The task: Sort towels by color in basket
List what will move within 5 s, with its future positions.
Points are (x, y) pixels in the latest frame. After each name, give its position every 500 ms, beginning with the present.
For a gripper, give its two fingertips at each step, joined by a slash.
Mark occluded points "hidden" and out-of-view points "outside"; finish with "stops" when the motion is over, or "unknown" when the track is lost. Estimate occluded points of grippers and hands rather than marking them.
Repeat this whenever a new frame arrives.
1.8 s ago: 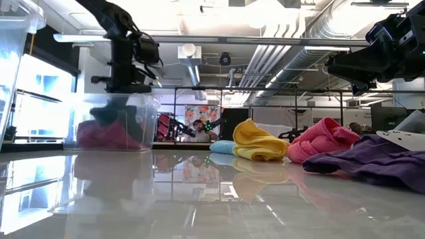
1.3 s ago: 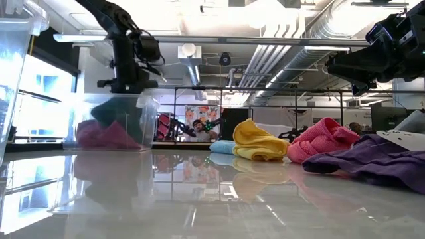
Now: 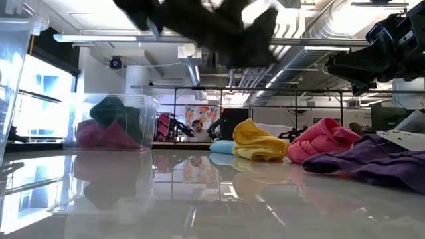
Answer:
light blue towel: (231, 147) (231, 147) (231, 147) (240, 119) (249, 91) (240, 64) (157, 40) (74, 17) hidden hidden hidden
pink towel: (324, 142) (324, 142) (324, 142) (328, 142) (331, 142) stops
robot's left gripper: (266, 66)/(274, 63) (240, 120)/(247, 118) (239, 139)/(244, 139) (239, 156)/(241, 156) (249, 139)/(249, 139) (256, 4)/(256, 4) outside outside outside outside outside

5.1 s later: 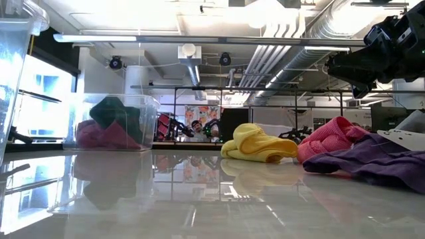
yellow towel: (258, 145) (258, 145) (258, 145) (258, 145) (258, 145) (255, 147) (254, 149) (256, 127) (238, 26) hidden hidden
robot's left gripper: outside outside outside outside (274, 59)/(277, 57) (271, 125)/(279, 127) (254, 155)/(263, 159) (264, 155)/(264, 156) (255, 29)/(255, 28) outside outside

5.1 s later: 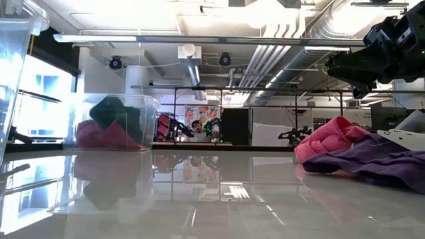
robot's left gripper: outside outside outside outside outside outside outside outside (164, 3)/(164, 3) (302, 44)/(302, 43) (326, 98)/(334, 95)

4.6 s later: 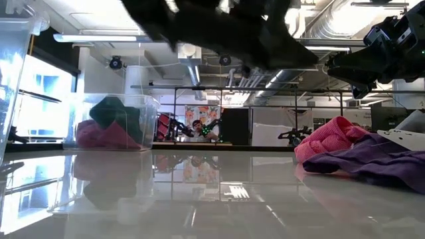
pink towel: (334, 141) (334, 142) (334, 143) (333, 142) (292, 120) (267, 107) hidden hidden hidden hidden hidden
robot's left gripper: (312, 59)/(314, 58) (323, 97)/(333, 92) (326, 97)/(336, 94) (308, 161)/(318, 162) (271, 159)/(272, 160) (233, 35)/(233, 35) outside outside outside outside outside
robot's right gripper: (335, 64)/(330, 72) (335, 65)/(330, 72) (335, 62)/(330, 71) (331, 67)/(328, 74) (331, 67)/(328, 74) (330, 74)/(327, 81) stops

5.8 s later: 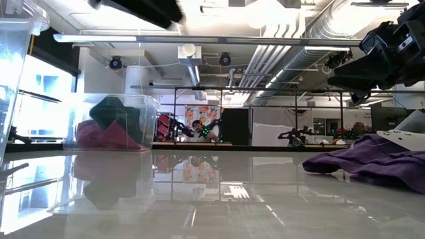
robot's left gripper: (174, 27)/(182, 21) (267, 33)/(272, 28) (286, 54)/(288, 52) (290, 70)/(292, 68) stops
robot's right gripper: (335, 73)/(330, 80) (337, 71)/(331, 79) (346, 62)/(337, 71) (355, 53)/(343, 63) (357, 61)/(344, 73) (364, 50)/(351, 66) (352, 58)/(345, 71) (368, 85)/(363, 92) (387, 104)/(381, 108) (406, 128)/(400, 126) (406, 155)/(398, 151)

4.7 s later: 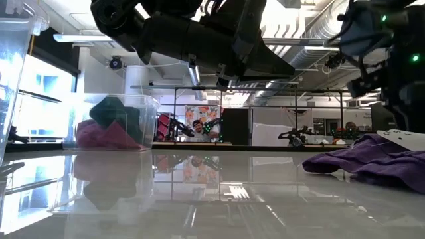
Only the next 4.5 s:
grey towel: hidden hidden (331, 138) (319, 124) (309, 116) (310, 111) (310, 109) (310, 108) (289, 107) (262, 107)
robot's left gripper: (288, 72)/(290, 70) (289, 70)/(292, 68) (293, 50)/(295, 49) (276, 16)/(279, 14) (275, 17)/(284, 16) (276, 32)/(290, 36) (283, 31)/(296, 33) (285, 53)/(295, 62) (290, 55)/(297, 62) (287, 56)/(288, 56)
robot's right gripper: (408, 140)/(402, 136) (392, 160)/(388, 158) (320, 129)/(320, 129) (305, 104)/(305, 104) (299, 93)/(299, 93) (304, 88)/(303, 88) (302, 85)/(302, 85) (302, 87)/(301, 87) (289, 67)/(289, 68) (294, 85)/(288, 93)

